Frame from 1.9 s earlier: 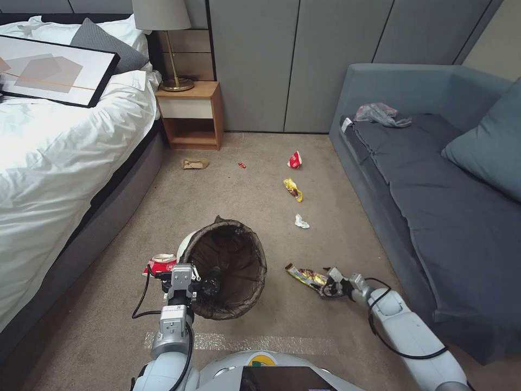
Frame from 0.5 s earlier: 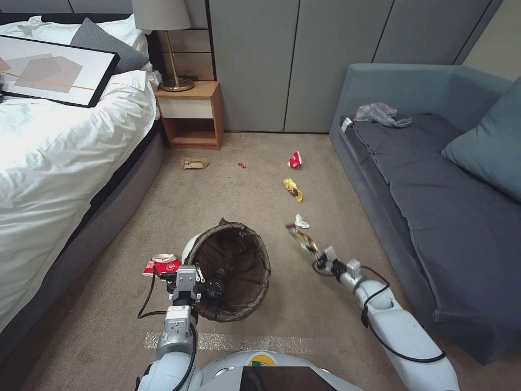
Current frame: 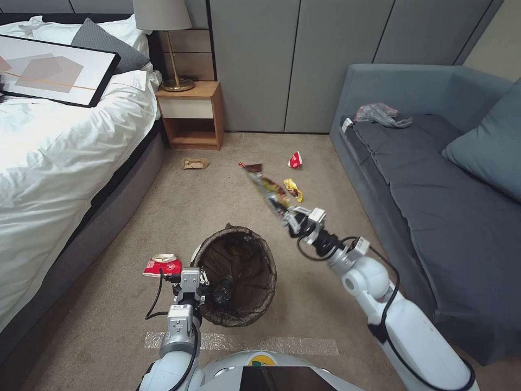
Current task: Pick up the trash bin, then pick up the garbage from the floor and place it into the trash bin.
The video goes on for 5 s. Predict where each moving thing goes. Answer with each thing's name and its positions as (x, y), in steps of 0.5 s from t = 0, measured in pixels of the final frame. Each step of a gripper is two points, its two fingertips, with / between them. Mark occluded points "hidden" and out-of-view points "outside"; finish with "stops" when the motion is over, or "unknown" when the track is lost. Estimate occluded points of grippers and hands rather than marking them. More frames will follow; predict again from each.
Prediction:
long gold and brown wrapper: (269, 191) (223, 252) (228, 264) (226, 271) (223, 270) (222, 268) stops
crumpled white tissue: (302, 222) (302, 222) (302, 222) (302, 222) (302, 222) (302, 222) (302, 222) (302, 223) (304, 234) (307, 248) (308, 253)
yellow snack wrapper: (293, 190) (293, 190) (293, 190) (293, 190) (293, 190) (293, 190) (293, 190) (293, 191) (294, 199) (296, 209) (297, 212)
crushed red paper cup: (295, 160) (295, 160) (295, 160) (295, 160) (295, 160) (295, 160) (295, 160) (295, 161) (296, 167) (298, 174) (299, 176)
robot's right gripper: (269, 201)/(269, 201) (229, 258)/(229, 258) (234, 270)/(234, 270) (240, 261)/(231, 278) (251, 243)/(232, 276) (345, 216)/(307, 225) (366, 222)/(324, 228) (366, 225)/(324, 230) (366, 223)/(325, 228) (366, 223)/(324, 228) (365, 219)/(322, 226)

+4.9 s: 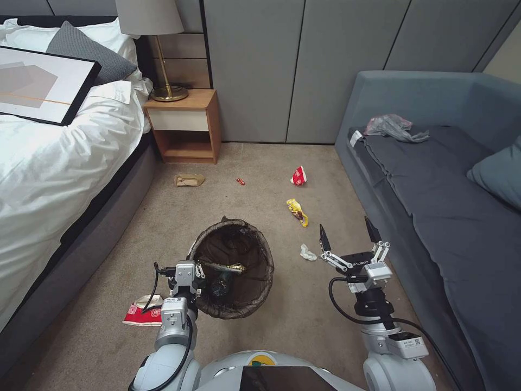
crumpled white tissue: (308, 253) (308, 253) (308, 253) (308, 253) (308, 253) (308, 253) (308, 253) (308, 253) (308, 252) (302, 251) (275, 254)
robot's left gripper: (197, 250)/(197, 250) (196, 250)/(196, 250) (190, 247)/(190, 247) (189, 255)/(189, 255) stops
robot's right gripper: (365, 219)/(323, 227) (363, 216)/(321, 225) (362, 182)/(323, 189) (329, 176)/(302, 177) (309, 208)/(286, 210) (316, 235)/(294, 239) (323, 244)/(301, 248) (318, 247)/(305, 250) (309, 249)/(307, 249) (311, 247)/(311, 247) (304, 213)/(304, 213)

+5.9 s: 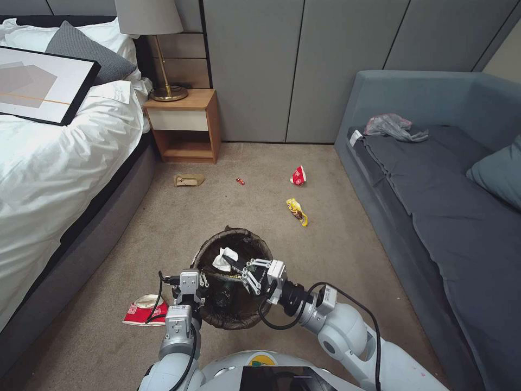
trash bin with dark liner: (233, 279) (232, 277) (232, 276) (228, 271) (225, 266) (224, 264) (225, 263) (225, 263) (224, 263) (223, 265) (221, 267)
long gold and brown wrapper: (223, 276) (223, 275) (224, 275) (220, 270) (216, 265) (216, 264) (216, 263) (217, 263) (217, 263) (215, 265) (213, 267)
crumpled white tissue: (225, 260) (234, 272) (242, 283) (238, 279) (235, 275) (234, 273) (234, 272) (234, 272) (234, 272) (232, 274) (231, 277)
yellow snack wrapper: (297, 212) (297, 212) (297, 212) (297, 212) (297, 212) (297, 215) (298, 219) (302, 237) (304, 248) stops
crushed red paper cup: (299, 176) (299, 176) (299, 176) (299, 176) (299, 176) (299, 179) (299, 182) (302, 194) (304, 201) stops
robot's left gripper: (200, 260)/(200, 260) (200, 257)/(200, 257) (200, 257)/(200, 257) (196, 255)/(196, 255) (191, 250)/(191, 250) (189, 247)/(189, 247) (189, 247)/(189, 247) (189, 247)/(189, 247) (189, 247)/(189, 247) (188, 247)/(188, 247) (185, 251)/(185, 251)
robot's right gripper: (227, 251)/(227, 251) (233, 263)/(229, 270) (240, 255)/(225, 278) (280, 213)/(249, 238) (347, 220)/(307, 228) (360, 230)/(320, 235) (359, 227)/(319, 232) (356, 226)/(318, 231) (355, 226)/(316, 231) (350, 217)/(311, 225) (334, 180)/(303, 184)

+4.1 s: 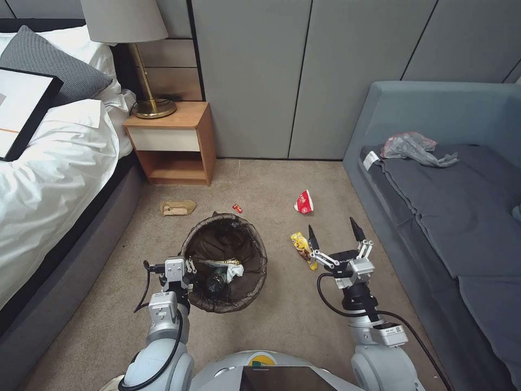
trash bin with dark liner: (224, 263) (222, 265) (221, 267) (220, 270) (220, 269) (221, 269) (220, 270) (221, 271) (223, 272) (225, 274) (230, 270)
long gold and brown wrapper: (217, 263) (215, 265) (213, 267) (212, 270) (212, 269) (213, 269) (212, 270) (213, 271) (214, 272) (217, 274) (221, 270)
crumpled white tissue: (234, 272) (232, 275) (230, 277) (230, 279) (230, 279) (230, 279) (230, 280) (230, 281) (232, 282) (234, 283) (239, 280)
yellow snack wrapper: (304, 250) (304, 250) (304, 250) (304, 250) (304, 250) (304, 250) (304, 249) (299, 237) (290, 216) (269, 197) (230, 243)
robot's right gripper: (354, 226)/(316, 231) (349, 213)/(310, 221) (328, 180)/(300, 183) (314, 202)/(291, 205) (316, 226)/(295, 231) (317, 238)/(296, 243) (311, 247)/(297, 251) (309, 250)/(307, 250) (308, 245)/(308, 245) (270, 196)/(270, 196) (229, 246)/(229, 246)

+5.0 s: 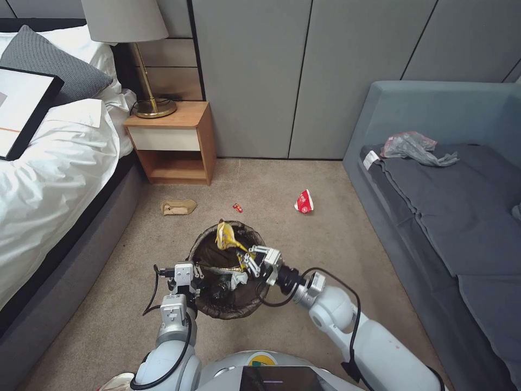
crumpled white tissue: (239, 280) (239, 280) (239, 278) (239, 275) (235, 271) (234, 271) (233, 270) (233, 270) (233, 270) (233, 274) (232, 277)
yellow snack wrapper: (230, 243) (225, 256) (225, 263) (219, 282) (217, 279) (215, 278) (214, 278) (214, 278) (214, 278) (213, 282) (213, 285)
crushed red paper cup: (304, 202) (304, 202) (304, 202) (304, 202) (304, 202) (304, 204) (304, 205) (309, 220) (313, 234) stops
robot's right gripper: (229, 246)/(229, 246) (223, 261)/(218, 268) (229, 251)/(214, 274) (248, 232)/(224, 263) (328, 232)/(291, 239) (353, 233)/(314, 235) (358, 226)/(319, 228) (357, 223)/(319, 225) (359, 214)/(320, 216) (351, 185)/(317, 187) (331, 190)/(306, 189)

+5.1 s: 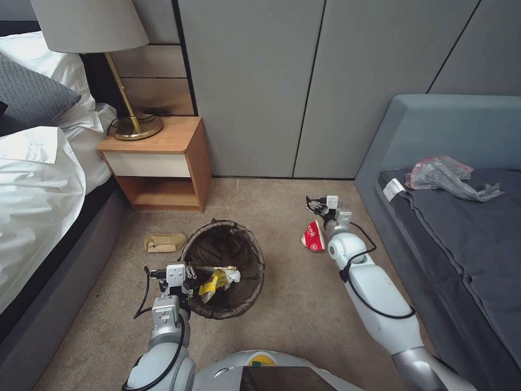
crushed red paper cup: (313, 237) (313, 237) (313, 237) (313, 237) (311, 237) (310, 236) (295, 192) (256, 192) (230, 239) (232, 257) (231, 264)
robot's right gripper: (331, 194)/(307, 193) (334, 206)/(311, 204) (331, 229)/(309, 227) (329, 241)/(314, 240) (320, 237)/(318, 237) (319, 236)/(319, 236) (312, 199)/(312, 199) (276, 180)/(276, 180) (251, 246)/(251, 246) (254, 256)/(254, 256) (255, 249)/(247, 263)

